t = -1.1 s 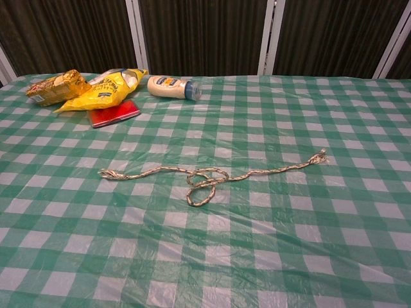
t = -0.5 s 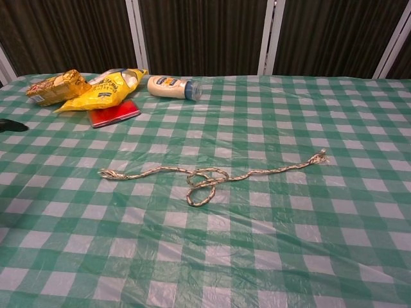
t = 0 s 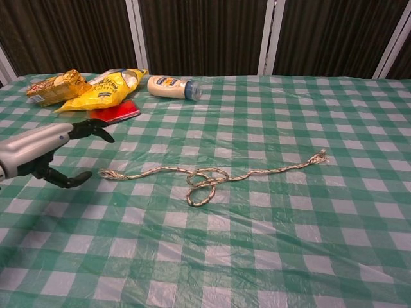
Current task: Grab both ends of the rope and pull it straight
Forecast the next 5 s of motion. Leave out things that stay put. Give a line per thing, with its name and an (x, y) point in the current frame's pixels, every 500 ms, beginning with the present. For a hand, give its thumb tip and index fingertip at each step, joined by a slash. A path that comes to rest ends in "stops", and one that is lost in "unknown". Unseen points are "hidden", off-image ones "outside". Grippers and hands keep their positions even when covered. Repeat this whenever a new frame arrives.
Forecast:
beige braided rope: (213, 176) (213, 176) (213, 177) (212, 177) (210, 176) (206, 176) (204, 176) (204, 176) (204, 177) (205, 176) (212, 164)
left robot hand: (92, 173)/(114, 141) (119, 176)/(129, 164) (121, 183)/(126, 175) (118, 180)/(120, 176) (110, 175)/(112, 171) (98, 174)/(100, 169) (95, 173)/(96, 168) (94, 172)/(95, 168) (93, 172)/(95, 167) (73, 161)/(74, 156) (33, 152)/(35, 147)
right robot hand: outside outside outside outside outside (364, 163)/(342, 138) (326, 162)/(316, 150) (315, 164)/(308, 158) (314, 165)/(312, 161) (336, 153)/(333, 148) (394, 132)/(392, 127)

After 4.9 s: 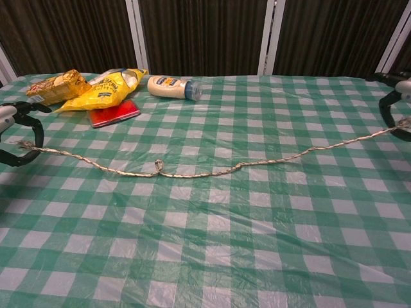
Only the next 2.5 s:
beige braided rope: (212, 169) (213, 143) (215, 159) (220, 175) stops
left robot hand: (38, 151)/(39, 147) (15, 153)/(17, 148) (17, 157)/(18, 153) (21, 166)/(22, 161) (21, 162)/(33, 123) outside
right robot hand: (394, 132)/(392, 127) outside outside (410, 171)/(410, 166) (410, 175)/(402, 133) outside

